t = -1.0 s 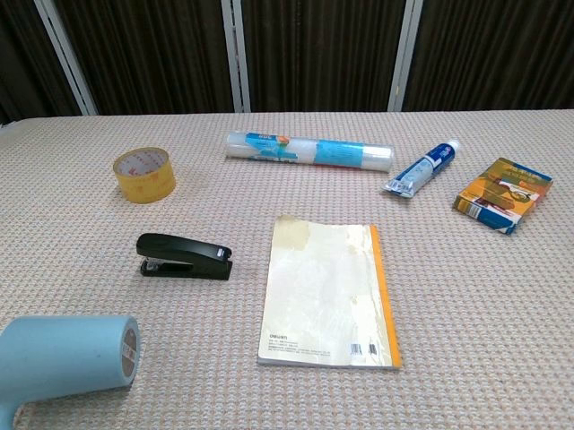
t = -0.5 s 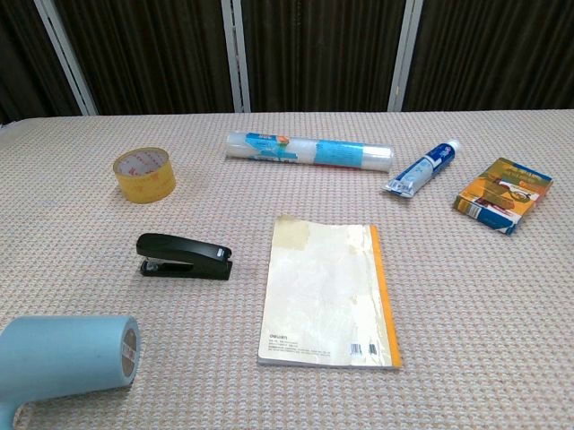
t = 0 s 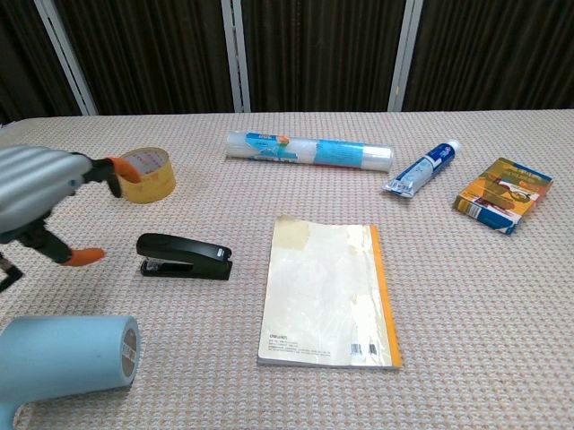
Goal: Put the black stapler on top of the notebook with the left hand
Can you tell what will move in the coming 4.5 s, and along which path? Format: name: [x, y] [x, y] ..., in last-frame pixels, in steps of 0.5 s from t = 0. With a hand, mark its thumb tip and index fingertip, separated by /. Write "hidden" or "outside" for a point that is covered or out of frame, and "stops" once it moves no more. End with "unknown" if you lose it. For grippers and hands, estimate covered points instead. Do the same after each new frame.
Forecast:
black stapler: [185, 257] [185, 257] [187, 256] [199, 251] [215, 243] [236, 221] [309, 232] [342, 256] [343, 265] [343, 265]
left hand: [103, 254]/[138, 179] [167, 278]/[198, 219] [163, 271]/[184, 231] [188, 261]/[204, 232] [207, 256]/[213, 228] [228, 236]/[230, 205] [301, 245]/[304, 216] [335, 268]/[338, 237] [325, 261]/[361, 173] [126, 204]/[170, 89]

